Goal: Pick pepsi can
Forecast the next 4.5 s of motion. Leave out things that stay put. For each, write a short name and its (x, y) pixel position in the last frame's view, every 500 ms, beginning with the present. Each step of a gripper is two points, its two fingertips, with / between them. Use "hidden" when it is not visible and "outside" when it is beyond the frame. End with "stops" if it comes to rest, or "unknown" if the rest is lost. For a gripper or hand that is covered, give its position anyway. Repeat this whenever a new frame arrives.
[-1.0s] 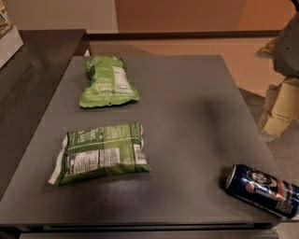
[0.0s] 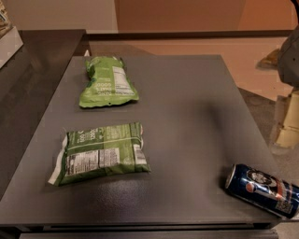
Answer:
blue pepsi can: (264, 191) (264, 191) (264, 191) (264, 191) (264, 191) (262, 188) (259, 178) (253, 159) (240, 127) (235, 112)
robot gripper: (258, 65)/(274, 151) (261, 84)/(284, 173) (263, 105)/(285, 198) (263, 124)/(281, 220) (263, 139)/(276, 232) (259, 156)/(265, 213) (256, 156)/(259, 196) (250, 140)/(252, 175) (238, 112)/(238, 142) (232, 97)/(233, 127)

